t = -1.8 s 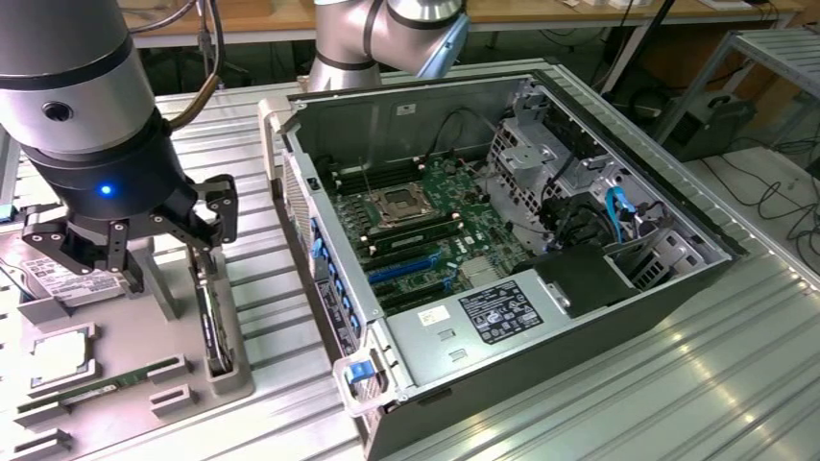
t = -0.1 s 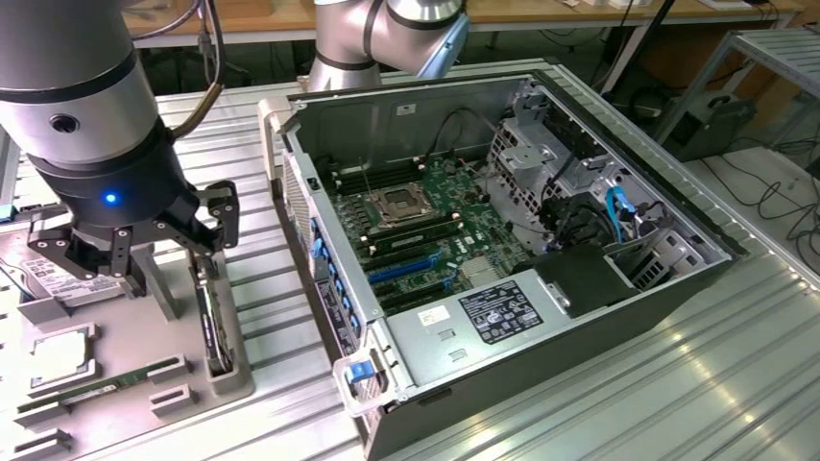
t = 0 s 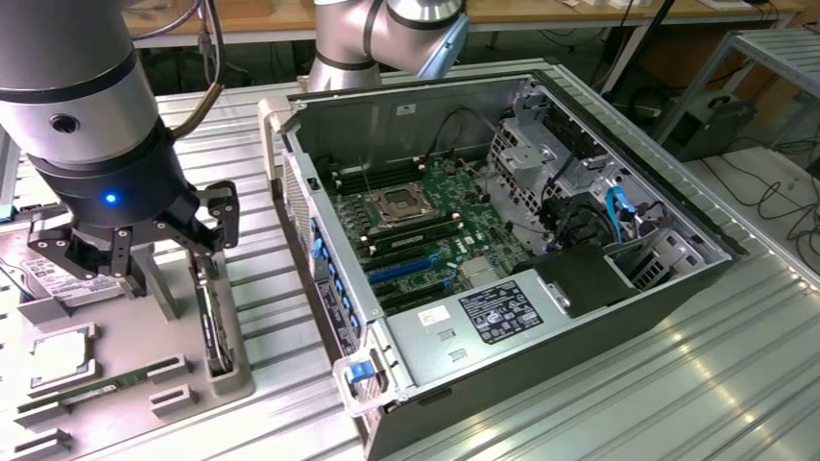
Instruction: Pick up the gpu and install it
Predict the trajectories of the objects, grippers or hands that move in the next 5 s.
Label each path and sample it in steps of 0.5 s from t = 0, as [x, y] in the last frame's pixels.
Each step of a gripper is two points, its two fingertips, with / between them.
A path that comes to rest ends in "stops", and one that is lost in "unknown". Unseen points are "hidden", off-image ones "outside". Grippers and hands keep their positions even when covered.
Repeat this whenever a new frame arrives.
gripper: [212, 273]/[147, 289] [213, 274]/[148, 290] [217, 275]/[153, 291] [219, 277]/[155, 293] [219, 279]/[156, 295] [220, 282]/[158, 298] [221, 285]/[160, 301] [222, 287]/[161, 303] [223, 290]/[162, 306] [224, 293]/[164, 309] [225, 296]/[166, 312]

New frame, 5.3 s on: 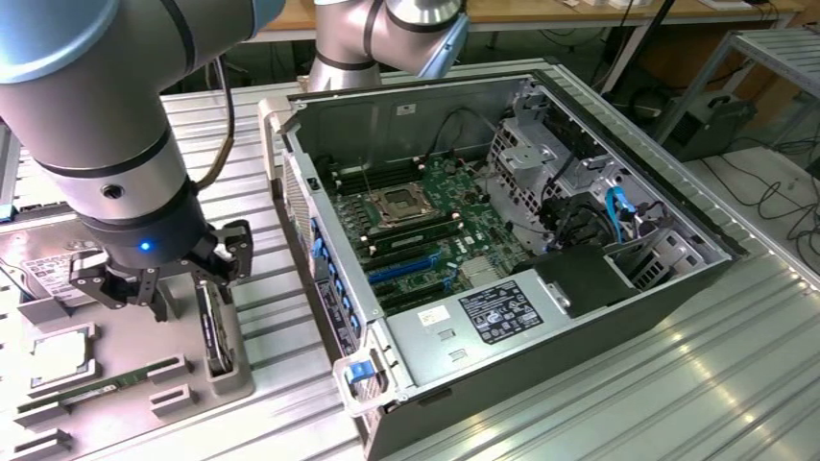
gripper: [226, 298]/[167, 314] [230, 302]/[172, 317] [231, 304]/[174, 320] [232, 307]/[174, 322] [232, 308]/[175, 323] [232, 308]/[176, 324] [233, 309]/[177, 325] [234, 310]/[178, 327] [236, 312]/[181, 329] [231, 315]/[190, 328] [228, 318]/[199, 327]

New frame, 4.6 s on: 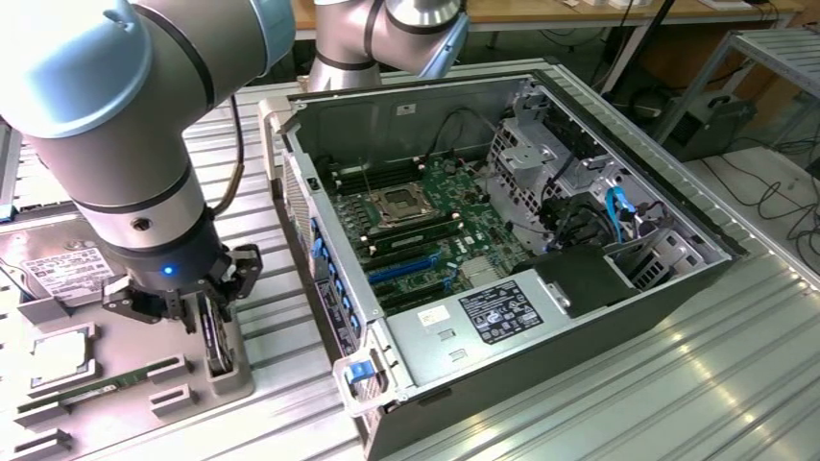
graphics card: [210, 314] [210, 314] [207, 309] [202, 301] [195, 291] [188, 282] [181, 272] [174, 262] [173, 260] stops
gripper: [230, 316]/[193, 327] [228, 318]/[199, 327] [225, 319]/[203, 326] [217, 307]/[199, 312] [210, 291]/[190, 297] [200, 274]/[179, 280] [192, 262]/[170, 267] [191, 259]/[168, 264] [189, 256]/[167, 261] stops

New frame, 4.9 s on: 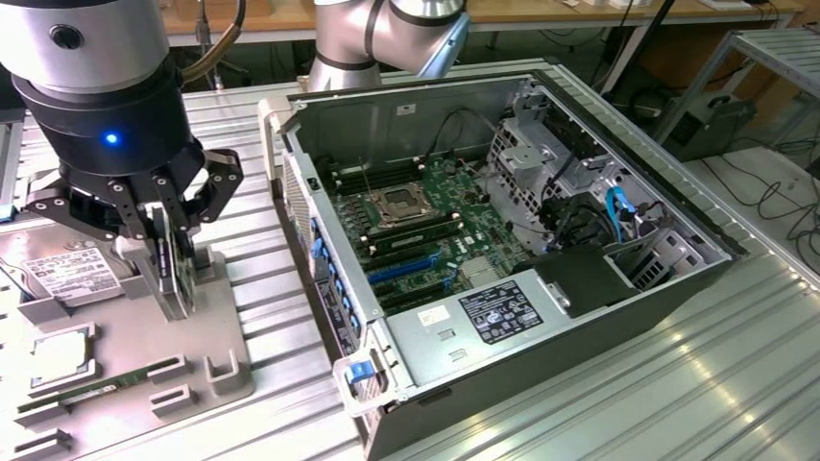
graphics card: [170, 255] [170, 252] [168, 249] [167, 245] [163, 236] [158, 226] [154, 215] [147, 203] [140, 190] [133, 177] [133, 176]
gripper: [187, 252]/[164, 257] [186, 250]/[163, 255] [185, 248]/[162, 252] [183, 243]/[159, 248] [179, 236]/[155, 241] [176, 229]/[151, 233] [171, 218]/[146, 223] [166, 206]/[140, 211] [160, 192]/[132, 196] [150, 172]/[121, 176] [150, 172]/[121, 176]

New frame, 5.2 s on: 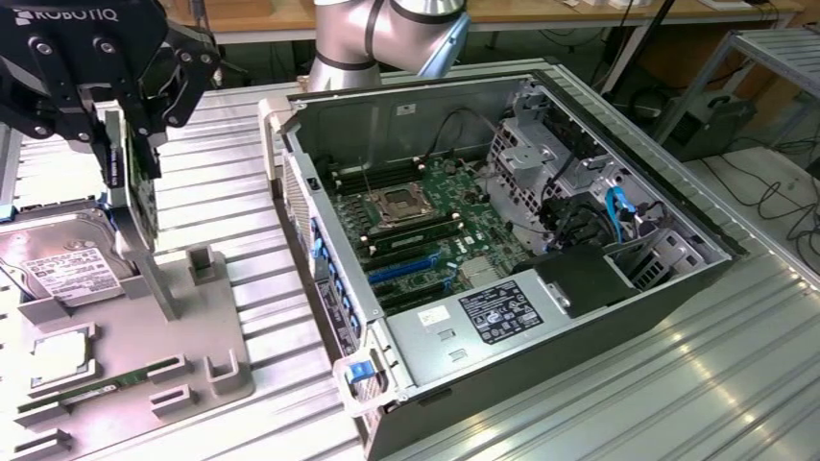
graphics card: [133, 175] [141, 174] [148, 172] [154, 171] [160, 170] [168, 169] [176, 167] [184, 166] [191, 165] [199, 163] [206, 162]
gripper: [151, 172]/[122, 176] [160, 171]/[131, 174] [166, 170]/[137, 174] [169, 170]/[141, 173] [177, 169]/[149, 172] [186, 167]/[158, 171] [192, 166]/[165, 170] [200, 165]/[173, 169] [209, 164]/[183, 167] [217, 162]/[190, 166] [223, 161]/[197, 165]

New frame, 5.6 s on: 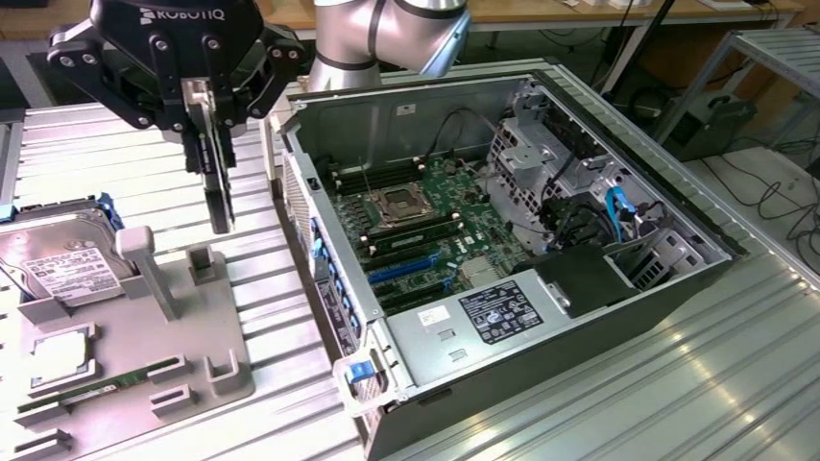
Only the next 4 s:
graphics card: [215, 160] [220, 159] [224, 158] [228, 158] [234, 157] [239, 156] [244, 155] [249, 154] [252, 154]
gripper: [227, 161]/[201, 164] [231, 160]/[205, 163] [235, 159]/[210, 163] [239, 159]/[214, 162] [243, 158]/[218, 161] [247, 157]/[222, 161] [253, 156]/[228, 160] [257, 156]/[233, 159] [262, 155]/[238, 158]

